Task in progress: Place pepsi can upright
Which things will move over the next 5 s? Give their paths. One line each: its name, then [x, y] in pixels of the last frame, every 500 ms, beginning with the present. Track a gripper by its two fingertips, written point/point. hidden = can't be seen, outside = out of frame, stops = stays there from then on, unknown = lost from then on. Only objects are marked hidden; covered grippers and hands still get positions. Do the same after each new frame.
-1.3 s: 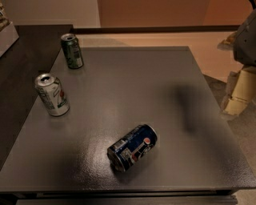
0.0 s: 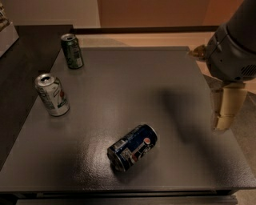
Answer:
blue Pepsi can: [132, 147] [132, 147] [132, 147] [132, 147] [132, 147] [130, 146] [128, 140] [124, 128] [117, 111] [113, 111] [115, 105]
robot gripper with tan fingers: [188, 54]/[215, 132] [160, 74]/[201, 145] [132, 94]/[187, 158] [121, 109]/[177, 165] [118, 121]/[164, 168] [122, 126]/[151, 158] [120, 123]/[146, 147] [115, 111]/[142, 134] [107, 93]/[132, 118] [103, 93]/[129, 117] [105, 88]/[130, 108]

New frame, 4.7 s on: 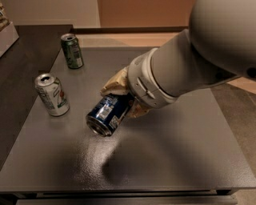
blue Pepsi can: [112, 111] [117, 102] [123, 90] [127, 83] [130, 81] [134, 77] [135, 77] [132, 81] [133, 86] [135, 92] [133, 94]
robot gripper with tan fingers: [101, 93]/[128, 116] [106, 85]/[132, 104] [110, 74]/[134, 88] [113, 71]/[138, 78] [115, 72]/[142, 70] [118, 73]/[146, 67] [120, 75]/[146, 65] [117, 80]/[144, 70] [120, 85]/[145, 76] [121, 90]/[146, 81] [119, 94]/[145, 84]

